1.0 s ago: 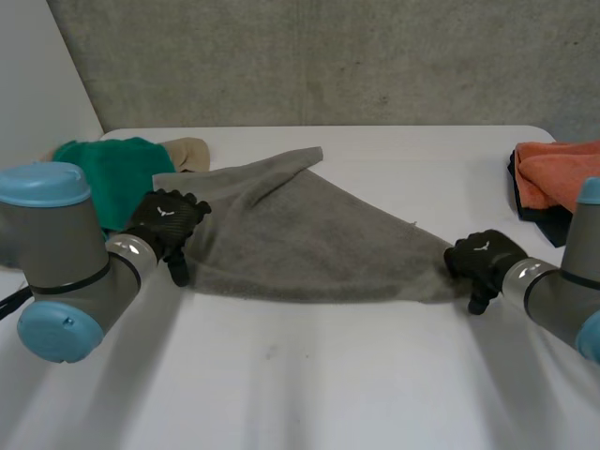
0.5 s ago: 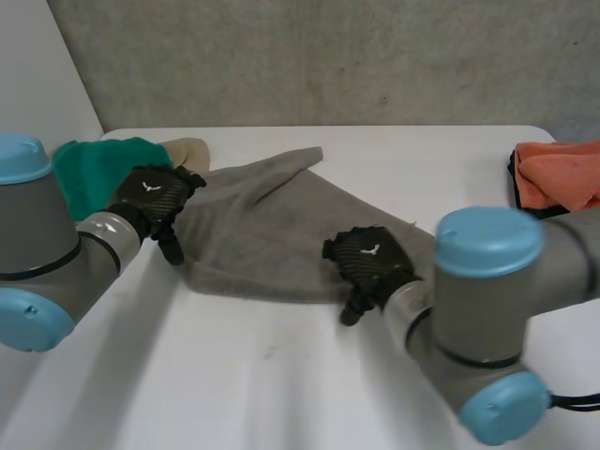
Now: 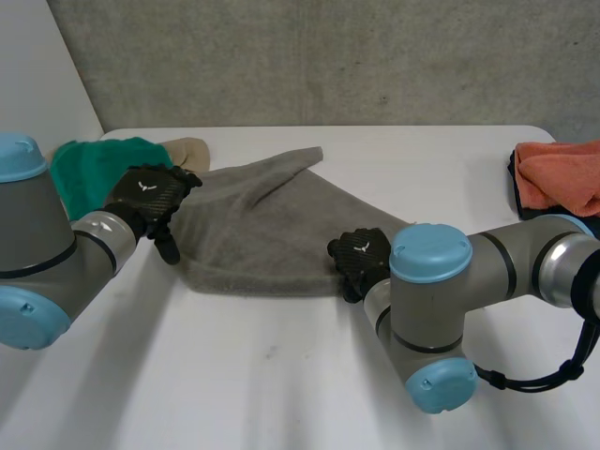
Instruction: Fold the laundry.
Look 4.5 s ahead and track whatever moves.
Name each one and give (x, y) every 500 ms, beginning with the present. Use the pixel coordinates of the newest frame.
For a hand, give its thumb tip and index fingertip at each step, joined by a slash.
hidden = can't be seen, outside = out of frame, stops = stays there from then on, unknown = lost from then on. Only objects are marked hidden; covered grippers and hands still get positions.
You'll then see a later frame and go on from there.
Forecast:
gray towel: (296, 236) (288, 208) (307, 215) (332, 258) (337, 274) (337, 274) (357, 257) (403, 219) (364, 245) (345, 252)
left black-gloved robot hand: (172, 260)/(199, 183) (178, 273)/(209, 202) (216, 270)/(230, 225) (223, 301)/(247, 236) (228, 330)/(257, 247) (247, 344)/(277, 256) (260, 319)/(285, 250) (256, 245)/(265, 215) (255, 230)/(262, 206) (208, 255)/(218, 184)
right black-gloved robot hand: (351, 298)/(334, 258) (330, 131)/(317, 98) (329, 88)/(318, 63) (391, 162)/(383, 144) (432, 226)/(412, 177) (432, 247)/(412, 203) (441, 183)/(429, 161) (487, 111)/(476, 90) (464, 190)/(453, 134) (480, 251)/(453, 187)

